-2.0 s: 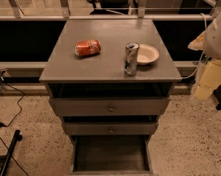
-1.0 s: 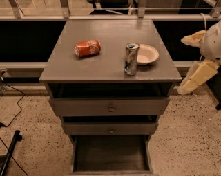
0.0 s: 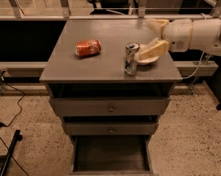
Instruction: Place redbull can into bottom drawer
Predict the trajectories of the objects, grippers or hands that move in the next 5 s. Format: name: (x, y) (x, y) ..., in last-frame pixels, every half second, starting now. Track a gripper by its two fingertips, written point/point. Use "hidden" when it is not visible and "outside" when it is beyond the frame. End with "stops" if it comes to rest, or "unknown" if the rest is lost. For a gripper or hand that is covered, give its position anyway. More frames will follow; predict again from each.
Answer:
silver and blue Red Bull can: (132, 59) (132, 59) (132, 59) (132, 59) (132, 59) (132, 59) (132, 59) (130, 59) (126, 59) (121, 60) (131, 74)
robot gripper with cream fingers: (136, 57)/(146, 22) (124, 53)/(133, 21) (128, 54)/(139, 21) (136, 55)/(150, 21) (138, 58)/(152, 26) (137, 62)/(151, 31) (134, 64)/(147, 35) (125, 61)/(134, 42) (119, 59)/(126, 47) (114, 62)/(121, 49) (124, 78)/(131, 59)

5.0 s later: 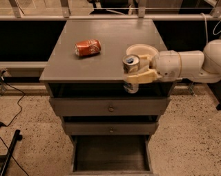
silver and blue Red Bull can: (131, 74) (150, 86) (156, 87) (157, 102) (156, 129) (154, 149) (153, 154) (152, 154) (150, 153) (146, 152) (144, 151)
robot gripper with cream fingers: (124, 78)/(131, 59) (143, 92)/(150, 73) (150, 93)/(156, 73) (149, 108)/(156, 90) (149, 135)/(155, 119) (147, 155)/(154, 140) (146, 160)/(153, 146) (146, 158)/(153, 145) (144, 157)/(151, 145) (141, 155)/(148, 145) (139, 154)/(145, 145)

